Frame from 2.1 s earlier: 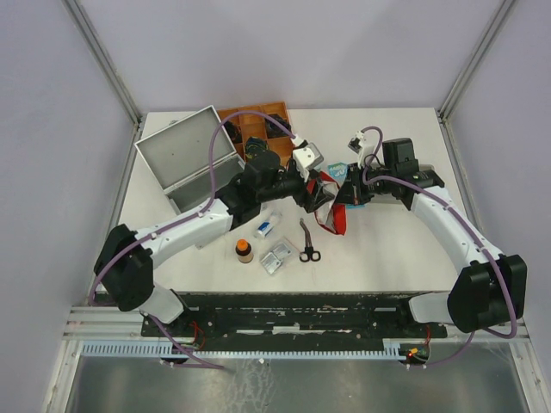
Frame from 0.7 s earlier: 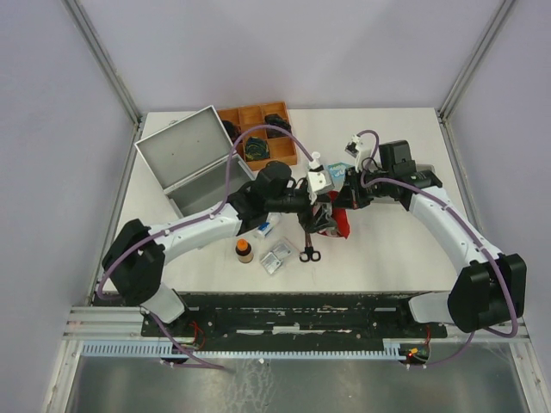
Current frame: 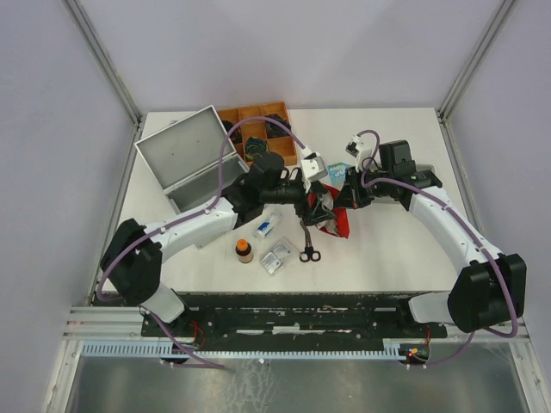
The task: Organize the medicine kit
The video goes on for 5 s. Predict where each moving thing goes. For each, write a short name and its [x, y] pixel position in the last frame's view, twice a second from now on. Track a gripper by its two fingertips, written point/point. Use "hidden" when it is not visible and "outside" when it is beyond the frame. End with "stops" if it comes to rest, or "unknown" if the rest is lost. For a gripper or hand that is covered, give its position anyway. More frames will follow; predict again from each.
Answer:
red first aid pouch: [331, 213] [329, 207] [325, 199] stops
robot's left gripper: [328, 192]/[336, 216] [321, 192]/[328, 221] [305, 190]/[321, 209] [306, 186]/[324, 203] [302, 180]/[321, 192] [297, 180]/[316, 188] [301, 176]/[320, 188] [302, 188]/[321, 200] [301, 190]/[320, 199] [302, 184]/[318, 189] [298, 189]/[316, 197]
robot's right gripper: [333, 204]/[333, 204] [334, 203]/[334, 203] [331, 194]/[331, 194] [328, 193]/[328, 193] [326, 195]/[326, 195] [326, 195]/[326, 195] [328, 195]/[328, 195] [326, 195]/[326, 195] [325, 196]/[325, 196] [324, 192]/[324, 192] [328, 195]/[328, 195]

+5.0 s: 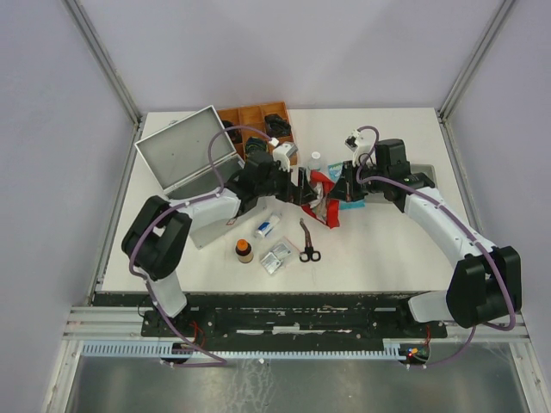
red first aid pouch: [321, 200] [321, 200] [320, 204] [321, 205] [322, 205] [321, 207] [320, 224] [320, 233] [317, 232] [316, 218] [313, 210]
robot's left gripper: [298, 189]/[317, 196] [300, 186]/[316, 198] [300, 180]/[319, 190] [293, 181]/[315, 187] [300, 181]/[317, 195] [292, 180]/[302, 205] [297, 199]/[293, 220] [301, 224]/[300, 227] [297, 225]/[297, 225] [302, 214]/[302, 214] [305, 205]/[305, 205]
robot's right gripper: [328, 195]/[328, 195] [327, 195]/[327, 195] [324, 196]/[324, 196] [322, 198]/[322, 198] [327, 199]/[327, 199] [328, 202]/[328, 202] [324, 222]/[324, 222] [324, 225]/[324, 225] [330, 227]/[335, 214] [338, 213]/[349, 195] [336, 205]/[346, 191]

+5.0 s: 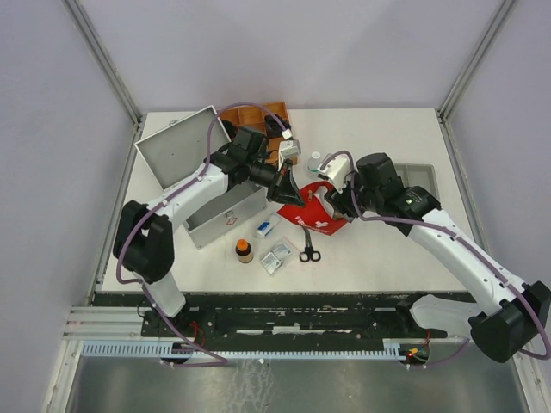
red first aid pouch: [313, 210] [313, 212] [313, 210] [316, 207] [319, 209] [318, 215] [317, 216] [317, 214] [318, 211] [319, 206] [313, 198]
robot's left gripper: [305, 205]/[305, 205] [305, 206]/[305, 206] [306, 205]/[306, 205] [305, 203]/[305, 203] [304, 205]/[304, 205] [306, 210]/[306, 210] [307, 211]/[307, 211] [307, 210]/[307, 210] [307, 209]/[307, 209] [306, 201]/[306, 201] [303, 191]/[303, 191]
robot's right gripper: [335, 207]/[346, 191] [335, 202]/[344, 189] [339, 194]/[342, 190] [346, 188]/[346, 188] [343, 191]/[345, 189] [332, 198]/[341, 184] [329, 204]/[337, 189] [334, 191]/[338, 184] [339, 185]/[339, 185] [343, 184]/[343, 184] [336, 188]/[336, 188]

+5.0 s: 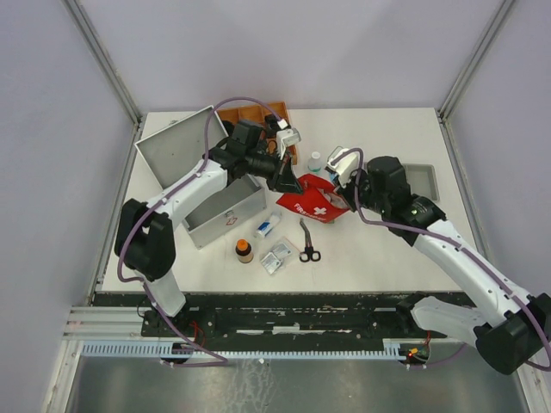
red first aid pouch: [313, 199] [306, 193] [312, 195] [310, 197] [311, 192] [312, 177] [316, 179] stops
robot's left gripper: [303, 191]/[303, 191] [300, 189]/[300, 189] [301, 192]/[301, 192] [301, 196]/[301, 196] [301, 192]/[301, 192] [307, 176]/[307, 176] [313, 179]/[313, 179] [316, 182]/[316, 182] [316, 183]/[316, 183] [313, 183]/[313, 183] [311, 181]/[311, 181]
robot's right gripper: [336, 188]/[336, 188] [331, 205]/[338, 195] [351, 197]/[366, 180] [341, 199]/[356, 182] [342, 193]/[358, 176] [315, 183]/[322, 174] [311, 175]/[317, 170] [314, 171]/[317, 169] [317, 169]/[317, 169] [324, 175]/[324, 175] [333, 177]/[333, 177]

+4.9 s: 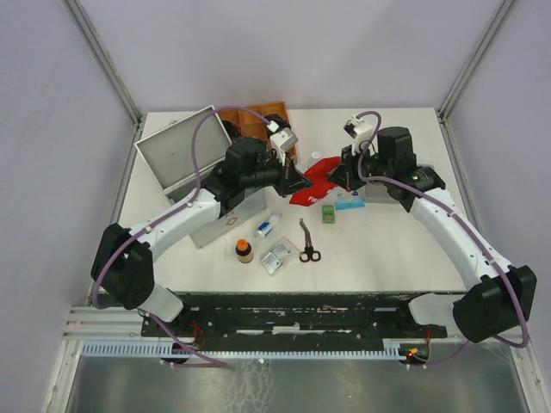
red first aid pouch: [316, 182] [317, 180] [312, 183] [266, 165] [222, 167] [216, 175] [215, 182] [214, 190] [213, 195] [211, 200] [209, 205]
robot's left gripper: [312, 183]/[312, 183] [305, 180]/[305, 180] [300, 181]/[300, 181] [269, 176]/[269, 176] [206, 162]/[206, 162] [210, 181]/[210, 181] [204, 188]/[204, 188] [204, 190]/[205, 189] [201, 199]/[205, 192] [191, 199]/[203, 185] [179, 197]/[198, 186]
robot's right gripper: [330, 177]/[330, 177] [349, 176]/[349, 176] [354, 177]/[356, 176] [350, 196]/[363, 183] [351, 207]/[365, 193] stops

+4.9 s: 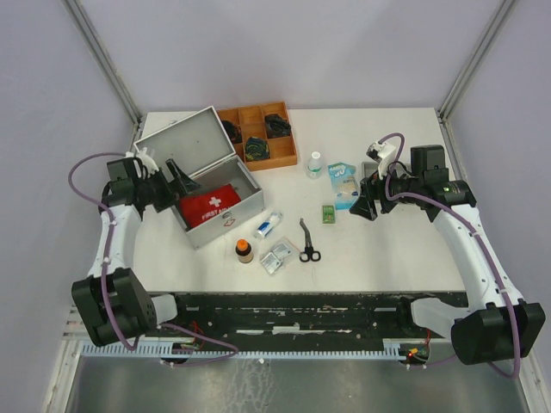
grey divided tray: [399, 183] [399, 183] [399, 183] [399, 183] [399, 183] [399, 183] [399, 183] [399, 190] [397, 198] [395, 204] [395, 204]
robot's left gripper: [180, 198]/[199, 187] [196, 182]/[219, 184] [232, 189]/[251, 206] [240, 208]/[254, 231] [250, 216]/[260, 238] [256, 210]/[266, 232] [255, 203]/[266, 226] [252, 202]/[264, 225] [250, 200]/[263, 223] [249, 199]/[263, 223] [242, 191]/[259, 216]
robot's right gripper: [350, 209]/[364, 196] [350, 207]/[366, 193] [351, 197]/[369, 185] [353, 200]/[371, 189] [359, 205]/[379, 195] [370, 201]/[391, 188] [375, 196]/[391, 180] [375, 215]/[384, 204] [372, 226]/[375, 219] [366, 232]/[369, 222] [354, 195]/[369, 181]

